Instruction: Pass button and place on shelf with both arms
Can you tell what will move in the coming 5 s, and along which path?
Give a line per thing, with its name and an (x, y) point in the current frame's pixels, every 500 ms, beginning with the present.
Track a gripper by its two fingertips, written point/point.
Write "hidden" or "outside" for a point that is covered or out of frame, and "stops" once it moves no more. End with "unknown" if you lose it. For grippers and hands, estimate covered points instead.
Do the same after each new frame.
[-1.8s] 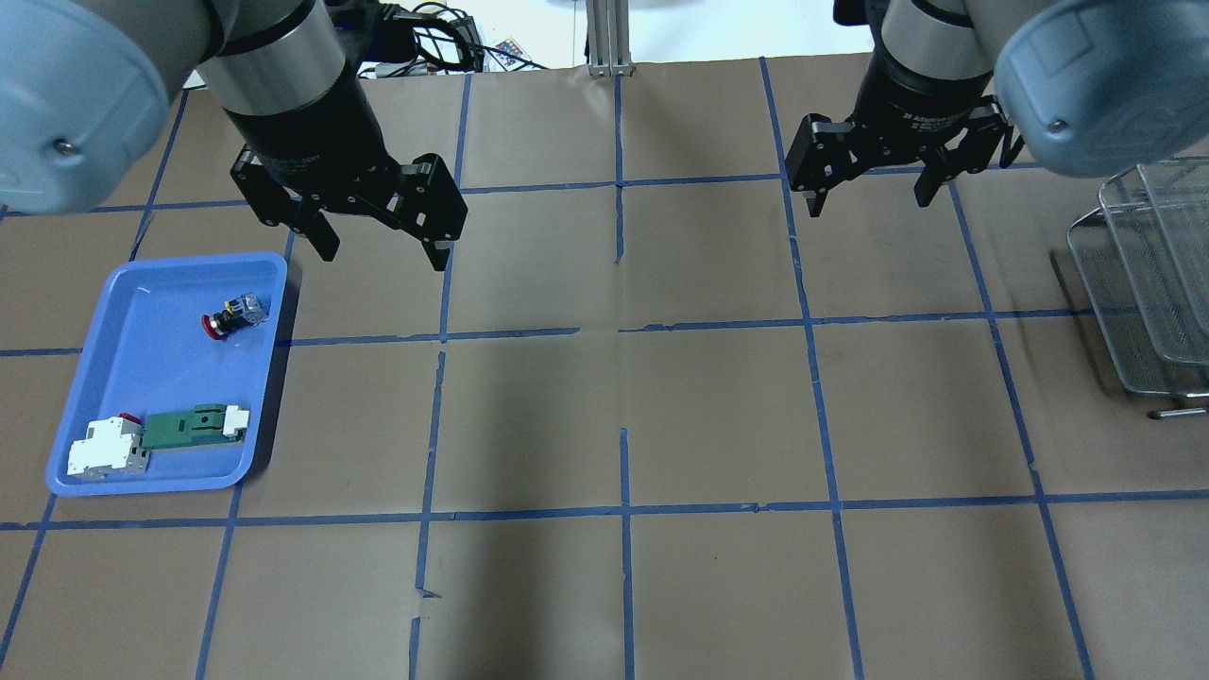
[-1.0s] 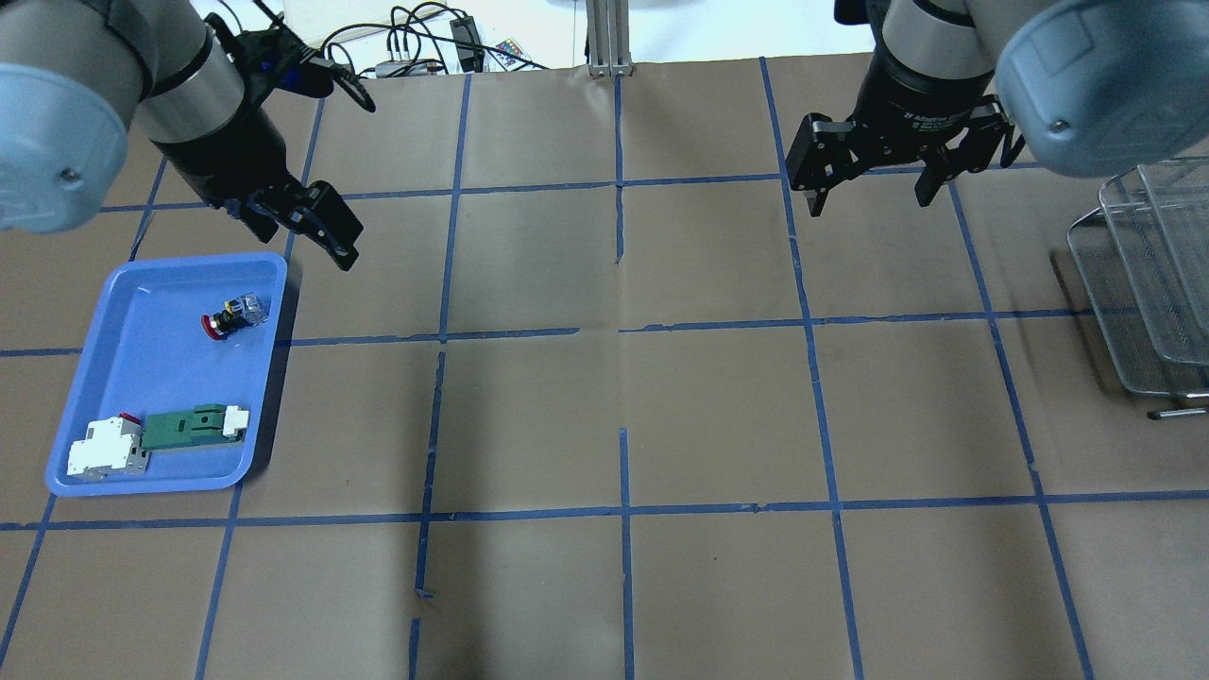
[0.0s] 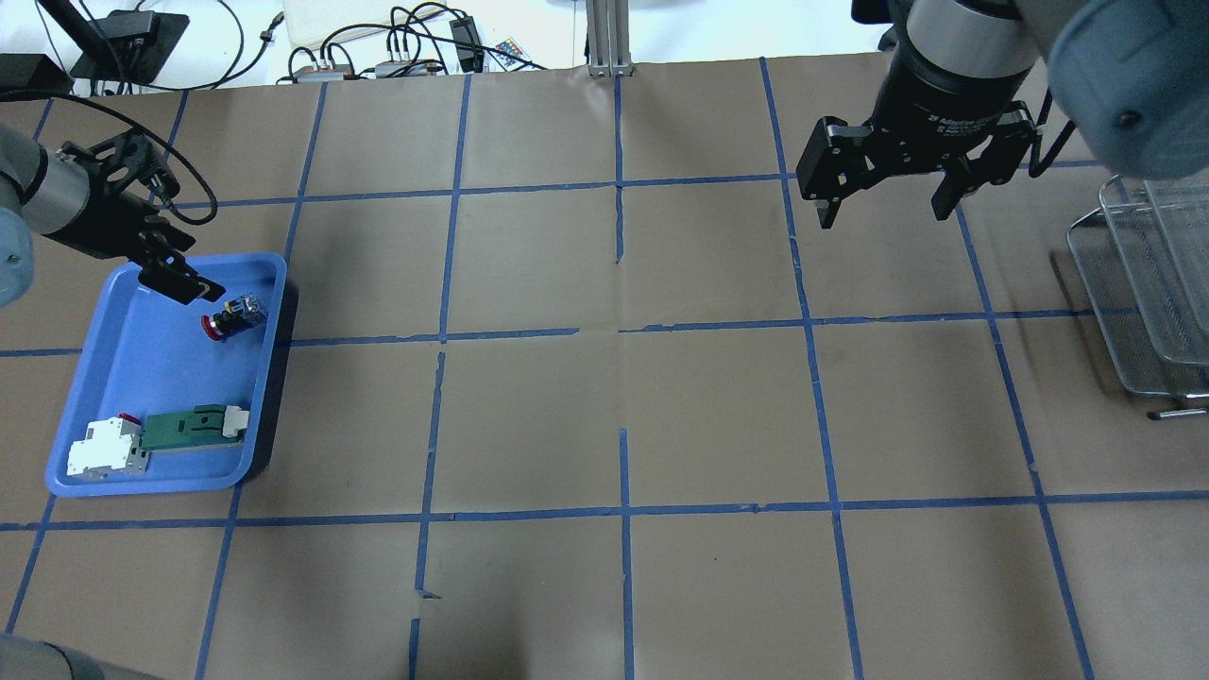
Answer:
red push button: (232, 317) (232, 317) (232, 317) (232, 317) (232, 317) (233, 304) (234, 287) (234, 270) (399, 226) (554, 202) (666, 193)
robot's left gripper: (191, 248)/(222, 292) (190, 262)/(208, 310) (200, 299)/(210, 349) (212, 303)/(221, 354) (220, 306)/(229, 355) (226, 312)/(233, 348) (218, 301)/(222, 324) (247, 259)/(247, 282) (388, 221)/(381, 248) (551, 204)/(542, 234) (681, 194)/(673, 225)
robot's right gripper: (829, 220)/(934, 212) (815, 219)/(919, 213) (812, 217)/(915, 212) (811, 213)/(914, 207) (818, 217)/(919, 204) (820, 216)/(921, 202) (821, 209)/(923, 196) (824, 194)/(926, 175) (833, 193)/(921, 158) (888, 207)/(947, 152) (891, 239)/(907, 159)

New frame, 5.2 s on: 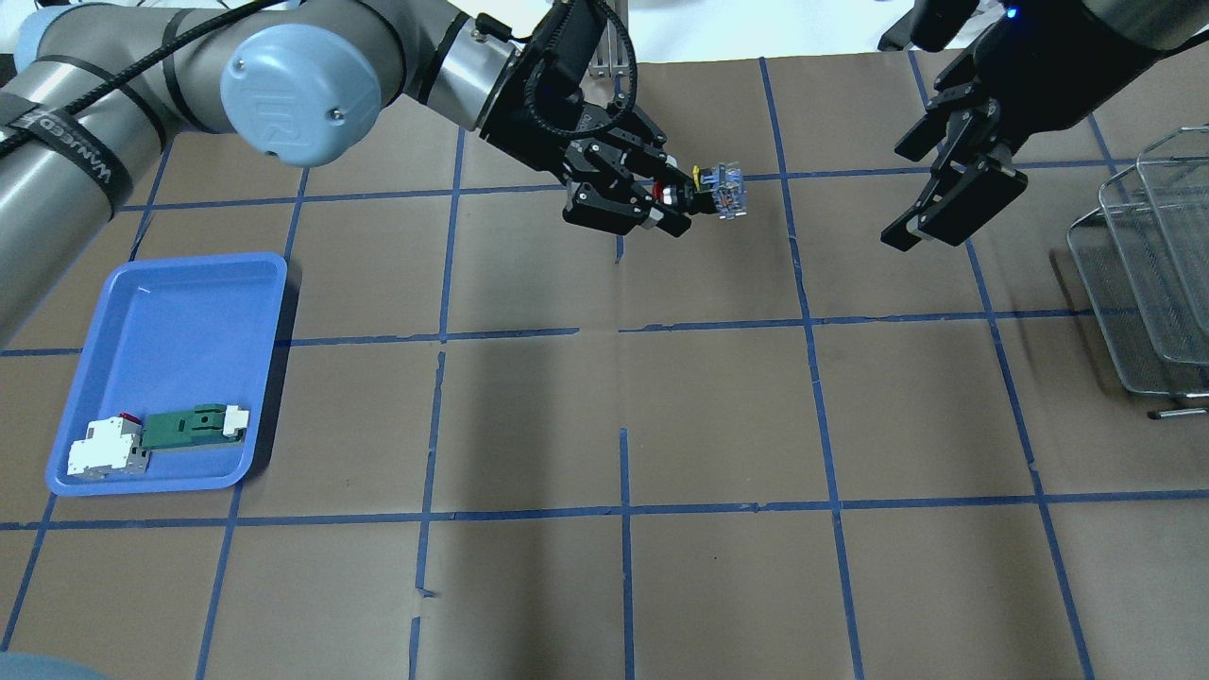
red push button: (705, 191) (773, 196) (789, 203) (804, 209) (809, 205) (810, 204) (821, 208) (937, 210) (1043, 204) (1148, 198) (1205, 195)
robot's left gripper: (715, 200)/(706, 231) (759, 198)/(751, 231) (781, 211)/(772, 246) (795, 213)/(786, 249) (798, 211)/(789, 248) (799, 207)/(790, 247) (786, 169)/(769, 251) (719, 142)/(722, 213) (591, 136)/(603, 200) (486, 139)/(505, 195) (374, 165)/(412, 202)
robot's right gripper: (876, 245)/(885, 160) (854, 252)/(852, 161) (839, 250)/(836, 159) (831, 253)/(828, 161) (828, 257)/(825, 184) (825, 243)/(824, 209) (825, 244)/(824, 210) (946, 238)/(947, 207) (1111, 196)/(1114, 169) outside outside

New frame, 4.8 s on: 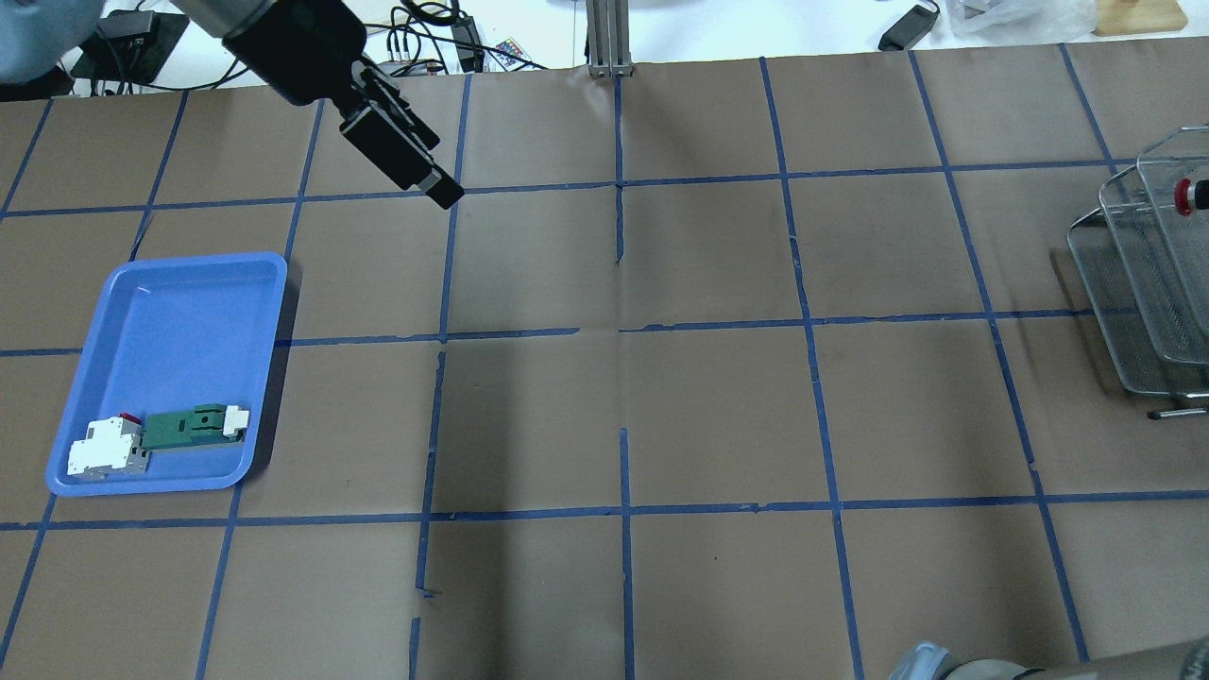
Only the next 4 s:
robot's left gripper: (419, 153)/(444, 199) (337, 182)/(392, 207) (299, 211)/(381, 215) (285, 229)/(376, 224) (313, 224)/(409, 216) (317, 197)/(414, 194) (302, 215)/(402, 214) stops
robot's right gripper: outside outside outside (1174, 212)/outside (980, 199)/(1066, 162) (843, 206)/(943, 190) (829, 195)/(937, 193) stops

